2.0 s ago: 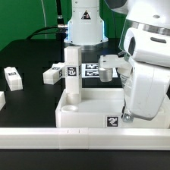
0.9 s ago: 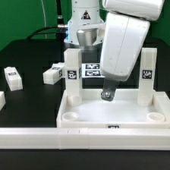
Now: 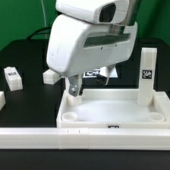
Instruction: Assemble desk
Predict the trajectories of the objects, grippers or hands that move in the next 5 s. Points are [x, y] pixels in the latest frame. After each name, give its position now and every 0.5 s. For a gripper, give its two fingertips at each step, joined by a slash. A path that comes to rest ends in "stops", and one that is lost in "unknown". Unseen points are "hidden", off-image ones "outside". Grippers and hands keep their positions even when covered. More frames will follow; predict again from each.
gripper: [79, 93]/[100, 86] [67, 88]/[99, 86] [43, 81]/[80, 84] [17, 76]/[50, 78] [10, 76]/[41, 78] outside/[17, 68] [1, 70]/[22, 71] [20, 71]/[40, 73] [29, 70]/[48, 70] [34, 69]/[52, 69] [38, 72]/[56, 74]

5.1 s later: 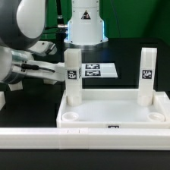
white desk leg: [55, 73] [55, 73] [52, 70] [49, 65] [46, 60] [40, 63] [32, 66] [24, 68] [22, 73] [49, 74] [86, 75]
gripper: [39, 74]/[57, 76] [40, 74]/[58, 77] [45, 75]/[53, 76] [41, 73]/[49, 74] [33, 60]/[43, 59] [27, 57]/[38, 55] [20, 55]/[31, 53] [13, 48]/[27, 47] [17, 50]/[32, 49] [41, 49]/[57, 48] [96, 48]/[113, 46]

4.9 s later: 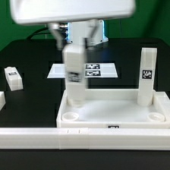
white desk top: [114, 110] [114, 110] [114, 110] [114, 110] [114, 110] [113, 110] [113, 110] [113, 110] [109, 109] [108, 109] [108, 108]
white desk leg: [75, 75] [127, 77] [140, 76] [159, 76] [160, 82] [160, 84] [159, 85] [158, 86] [152, 88] [151, 90] [150, 91]
gripper: [77, 49]/[93, 48] [121, 52]/[139, 50] [144, 49]/[162, 48] [153, 48]/outside [156, 55]/outside [152, 55]/outside [152, 57]/outside [152, 58]/[168, 56] [144, 61]/[162, 59] [140, 64]/[164, 62] [133, 62]/outside

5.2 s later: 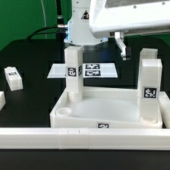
white desk top: [108, 108] [108, 108] [108, 108] [108, 108] [108, 108] [108, 109] [110, 109] [113, 111] stops
white desk leg: [150, 91] [150, 91] [150, 91] [150, 91] [150, 91] [149, 91] [149, 91] [156, 92] [159, 93] [161, 93] [161, 93]
gripper: [132, 55]/outside [129, 53]/outside [131, 58]/outside [132, 67]/outside [132, 75]/[168, 73] [141, 75]/[159, 74] [141, 74]/[159, 75] [150, 74]/[163, 77] [157, 73]/[163, 78] [164, 73]/[165, 78] [153, 70]/outside

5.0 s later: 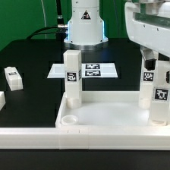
gripper: [153, 70]/outside [146, 72]/outside [142, 73]/outside [145, 74]/outside [154, 75]/outside [157, 74]/outside [159, 74]/[168, 79] [162, 74]/[167, 79] [152, 72]/outside [146, 74]/outside [143, 75]/outside

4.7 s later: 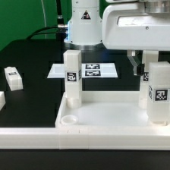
gripper: [144, 75]/outside [144, 75]/outside [153, 76]/outside [151, 76]/[167, 78] [152, 75]/[164, 79] [156, 74]/[163, 80] [149, 72]/outside [147, 74]/outside [146, 75]/outside [147, 77]/outside [154, 77]/outside

